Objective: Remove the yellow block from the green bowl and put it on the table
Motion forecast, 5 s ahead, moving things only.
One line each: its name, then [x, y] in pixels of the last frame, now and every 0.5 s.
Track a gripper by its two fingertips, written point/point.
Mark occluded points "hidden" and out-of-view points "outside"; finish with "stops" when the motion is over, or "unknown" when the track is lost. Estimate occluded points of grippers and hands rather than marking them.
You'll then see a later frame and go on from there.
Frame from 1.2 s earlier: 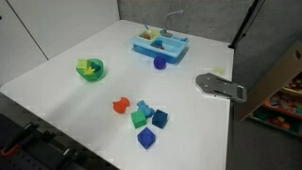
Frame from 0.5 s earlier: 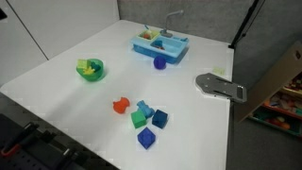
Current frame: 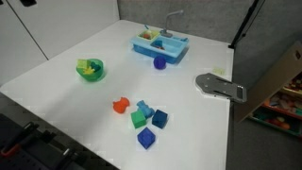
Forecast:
gripper: [30, 8]/outside [65, 15]/[38, 16] [85, 28]/[62, 28] [93, 40]/[73, 38] [94, 39]/[75, 37] [91, 39]/[72, 38] [87, 46]/[68, 46] [86, 56]/[68, 55] [83, 61]/[66, 60] [85, 61]/[69, 62] [88, 60]/[73, 61]

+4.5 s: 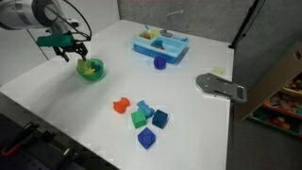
yellow block: [84, 65] [84, 65] [84, 65] [84, 62] [84, 53] [93, 44] [110, 47] [120, 62] [117, 80] [112, 92] [114, 97]
gripper: [85, 61]/[69, 62] [89, 60]/[74, 62] [90, 62]/[76, 63] [88, 63]/[79, 63] [86, 51]/[77, 52] [95, 42]/[86, 42] [113, 42]/[104, 42] [126, 61]/[116, 59] [121, 82]/[112, 79] [113, 93]/[104, 89] [113, 92]/[98, 86]

